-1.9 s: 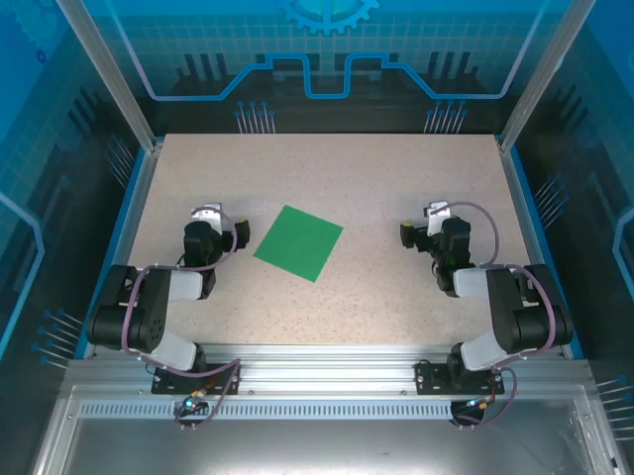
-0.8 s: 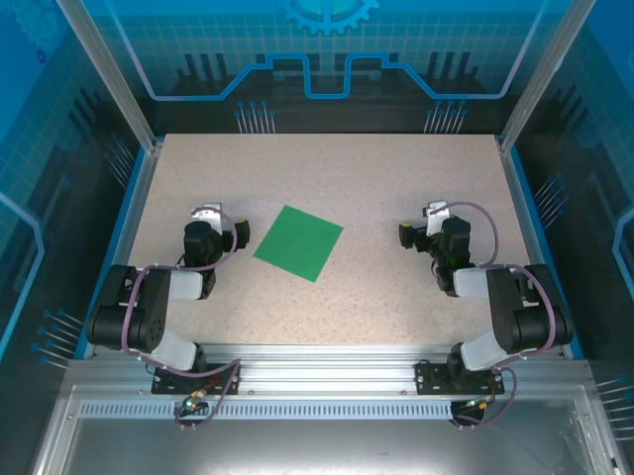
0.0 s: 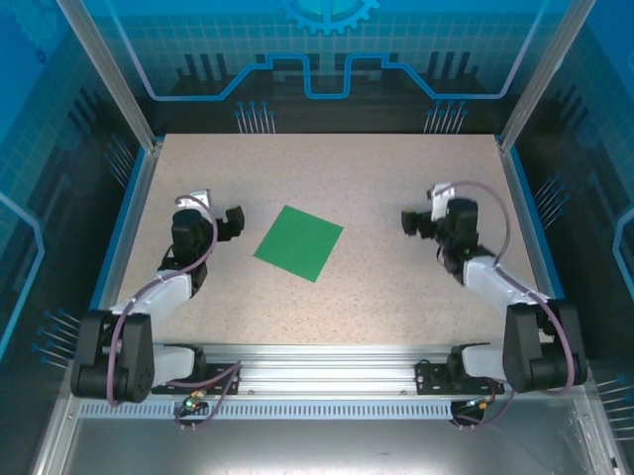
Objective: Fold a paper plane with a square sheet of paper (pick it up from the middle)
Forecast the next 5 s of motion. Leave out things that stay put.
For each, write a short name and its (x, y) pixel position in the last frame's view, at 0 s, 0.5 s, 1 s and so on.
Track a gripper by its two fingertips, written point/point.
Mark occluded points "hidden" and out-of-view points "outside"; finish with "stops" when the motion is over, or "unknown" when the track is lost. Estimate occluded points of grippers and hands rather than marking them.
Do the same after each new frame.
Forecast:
green paper sheet: (299, 243) (299, 243) (299, 243) (304, 248) (332, 256) (343, 259) stops
robot's left gripper: (201, 212)/(234, 208) (209, 228)/(236, 214) (215, 245)/(240, 228) (214, 246)/(239, 230) (228, 253)/(251, 238) (224, 253)/(247, 239) (226, 262)/(247, 246) (245, 275)/(266, 261) (262, 273)/(284, 260) stops
robot's right gripper: (409, 211)/(443, 206) (344, 230)/(371, 230) (272, 258)/(301, 254) (285, 273)/(313, 270) (332, 280)/(362, 277) (320, 256)/(354, 245) (329, 264)/(363, 257) (321, 256)/(354, 250) (322, 263)/(355, 257) stops

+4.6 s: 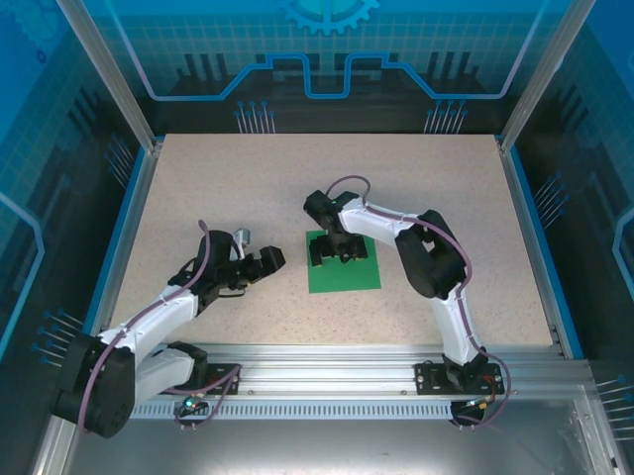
green paper sheet: (343, 259) (343, 259) (343, 259) (343, 259) (345, 260) (347, 260) (348, 262) (350, 265) (352, 268) stops
robot's left gripper: (261, 271)/(284, 259) (261, 272)/(284, 260) (269, 273)/(292, 262) (271, 275)/(294, 265) (271, 275)/(294, 264) (271, 275)/(294, 264) (270, 274)/(294, 263) (272, 268)/(296, 258) (282, 272)/(306, 264) (286, 271)/(310, 263) (299, 269)/(319, 263)
robot's right gripper: (322, 265)/(354, 260) (324, 263)/(356, 259) (326, 264)/(358, 259) (326, 264)/(354, 261) (329, 263)/(352, 260) (337, 264)/(349, 262) (335, 259)/(344, 258) (330, 259)/(340, 261) (354, 270)/(374, 275) (362, 271)/(387, 276) (357, 269)/(382, 274)

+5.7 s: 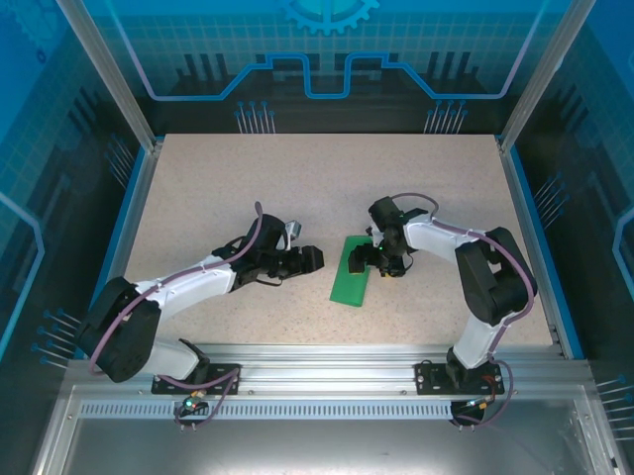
robot's left gripper: (305, 268)/(323, 263) (308, 267)/(326, 262) (310, 268)/(326, 263) (312, 266)/(328, 262) (315, 266)/(329, 263) (326, 270)/(330, 269) (325, 270)/(330, 268) (318, 259)/(323, 258) stops

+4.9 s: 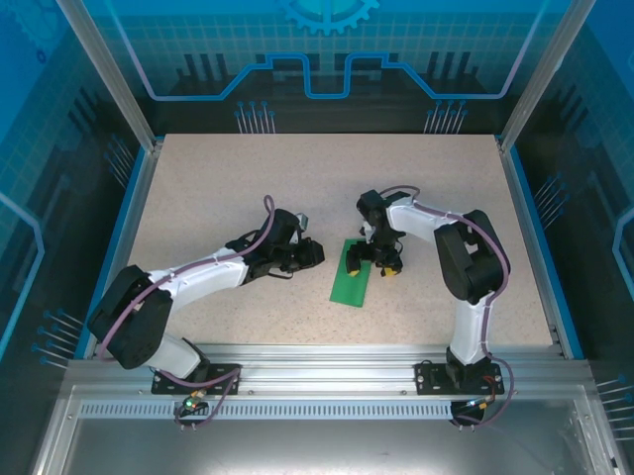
robot's left gripper: (318, 257)/(323, 256) (329, 269)/(331, 268) (338, 269)/(339, 269) (341, 273)/(341, 273) stops
robot's right gripper: (354, 275)/(383, 275) (355, 275)/(383, 276) (355, 275)/(383, 276) (355, 275)/(383, 276) (357, 270)/(387, 273) (355, 271)/(362, 274) (357, 279)/(364, 282) (357, 278)/(364, 280) (356, 288)/(363, 291) (353, 298)/(360, 300) (354, 297)/(362, 300)

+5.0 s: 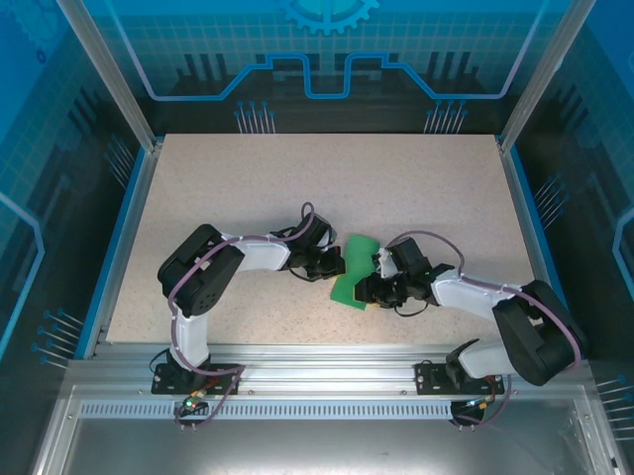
robot's right gripper: (354, 297)/(362, 300) (352, 306)/(360, 308) (361, 273)/(369, 277) (364, 277)/(372, 281) (362, 268)/(371, 272) (363, 258)/(371, 262) (364, 259)/(372, 263) (365, 252)/(373, 256) (367, 241)/(375, 246) (370, 244)/(378, 249) (371, 239)/(379, 244)

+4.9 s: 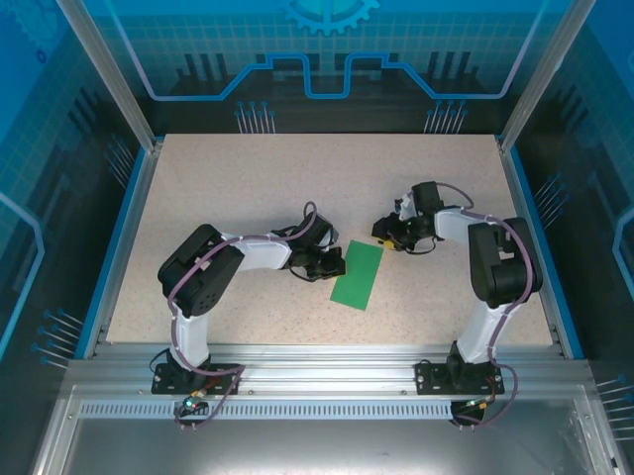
robot's left gripper: (343, 275)/(343, 275) (343, 275)/(343, 275) (342, 276)/(342, 276) (341, 277)/(342, 277) (340, 278)/(340, 278) (340, 279)/(340, 279) (340, 282)/(341, 282) (331, 286)/(333, 285) (318, 282)/(325, 280) (301, 285)/(309, 282) (306, 285)/(316, 281)
robot's right gripper: (372, 237)/(379, 242) (372, 243)/(380, 248) (366, 264)/(374, 269) (355, 270)/(364, 274) (356, 290)/(366, 294) (353, 304)/(363, 307) (349, 306)/(361, 309) (359, 302)/(376, 305) (366, 289)/(393, 291) (364, 283)/(391, 283) (355, 279)/(375, 284)

